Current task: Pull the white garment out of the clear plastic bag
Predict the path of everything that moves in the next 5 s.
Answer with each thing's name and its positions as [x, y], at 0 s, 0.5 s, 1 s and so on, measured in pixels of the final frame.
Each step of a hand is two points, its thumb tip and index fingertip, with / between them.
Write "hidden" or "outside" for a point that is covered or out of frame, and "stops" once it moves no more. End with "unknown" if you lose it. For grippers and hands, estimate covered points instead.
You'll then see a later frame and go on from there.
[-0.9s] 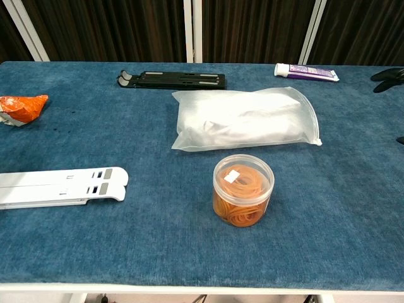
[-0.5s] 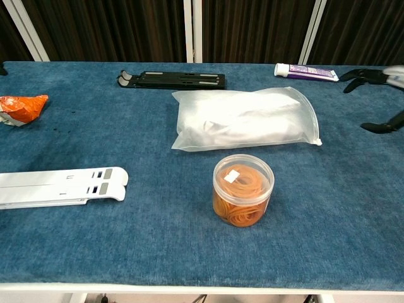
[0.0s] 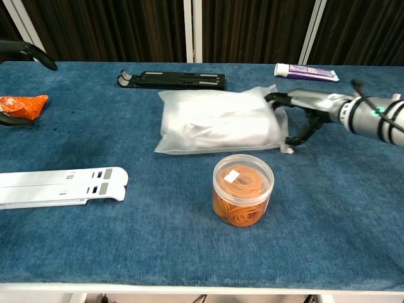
clear plastic bag: [222, 122] [196, 128] [189, 129] [189, 129] [185, 128] [181, 128] [184, 126] [193, 125] [198, 125] stops
white garment: [220, 121] [193, 127] [186, 129] [186, 129] [180, 127] [176, 128] [181, 126] [193, 125] [200, 125] stops
left robot hand: [33, 123]/[57, 69] [85, 137]/[108, 93] [106, 147]/[125, 109] [105, 150]/[123, 114] [104, 150]/[121, 116] [104, 150]/[121, 117] [91, 147]/[110, 110] [89, 151]/[107, 114] [114, 154]/[132, 117] [135, 155]/[151, 123] [137, 157]/[152, 128]
right robot hand: [286, 141]/[272, 109] [265, 150]/[252, 113] [280, 143]/[267, 112] [267, 146]/[258, 115] [248, 144]/[234, 112] [239, 144]/[223, 113] [245, 134]/[228, 107] [256, 129]/[242, 105] [263, 126]/[251, 104] stops

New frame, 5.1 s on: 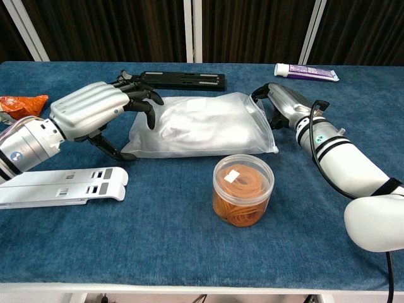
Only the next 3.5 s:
clear plastic bag: [200, 127] [202, 126] [205, 124] [202, 122] [189, 118] [159, 105] [131, 118] [136, 119]
white garment: [202, 126] [204, 125] [208, 124] [209, 122] [221, 114] [270, 98] [351, 101] [344, 112]
left robot hand: [136, 158]/[151, 129] [131, 150]/[146, 128] [136, 143]/[148, 125] [128, 132]/[138, 119] [110, 127]/[118, 115] [80, 121]/[86, 109] [54, 125]/[61, 112] [43, 133]/[57, 71]
right robot hand: [265, 125]/[254, 104] [266, 125]/[256, 104] [266, 122]/[257, 102] [263, 116]/[258, 100] [280, 96]/[277, 80] [345, 52]/[342, 35] outside [376, 100]/[368, 42]

